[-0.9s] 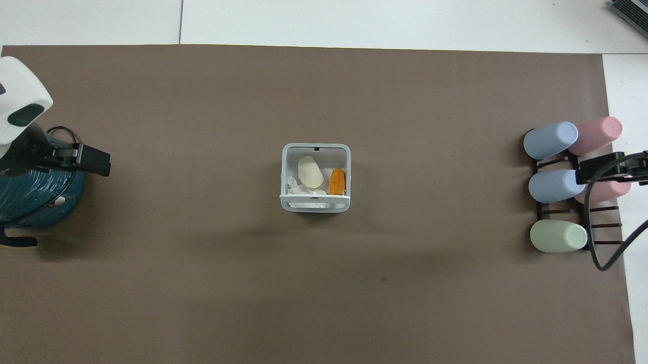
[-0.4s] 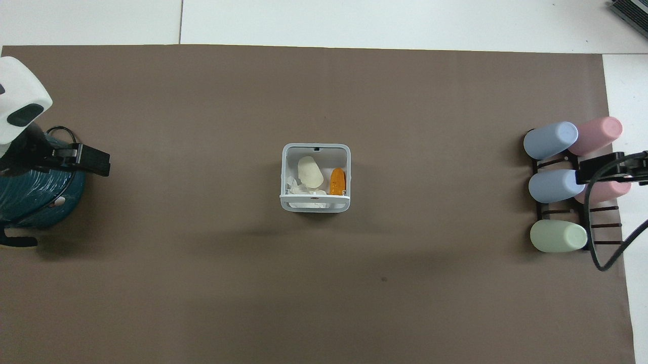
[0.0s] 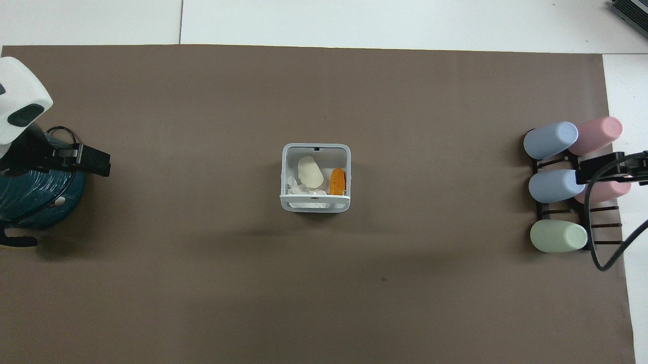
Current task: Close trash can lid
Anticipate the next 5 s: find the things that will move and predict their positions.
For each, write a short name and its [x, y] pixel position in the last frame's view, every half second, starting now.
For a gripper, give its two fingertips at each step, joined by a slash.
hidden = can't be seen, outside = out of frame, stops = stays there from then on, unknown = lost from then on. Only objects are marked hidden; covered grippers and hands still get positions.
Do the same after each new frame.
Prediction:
white trash can lid: [316, 201] [316, 201] [316, 201] [316, 201] [316, 201] [316, 201] [316, 201] [316, 184] [316, 181] stops
robot's left gripper: [102, 167]/[46, 165] [128, 175]/[72, 169] [177, 194]/[121, 191] [245, 224]/[219, 227] [279, 237]/[279, 238] [309, 228]/[309, 228] [317, 191]/[316, 192] [305, 167]/[305, 167] [300, 161]/[300, 161] stops

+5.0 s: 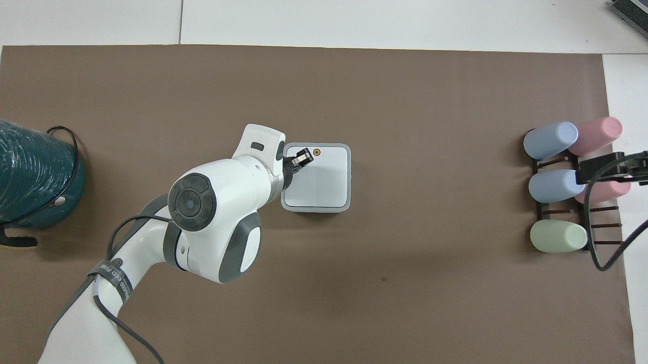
robot's left gripper: [302, 158]/[302, 159] [302, 158]/[302, 158] [303, 151]/[302, 151] [251, 135]/[251, 135] [165, 142]/[164, 142] [111, 167]/[110, 167] [64, 178]/[61, 178] [49, 178]/[37, 178] [63, 176]/[17, 176] [75, 182]/[19, 177] [78, 180]/[22, 174]

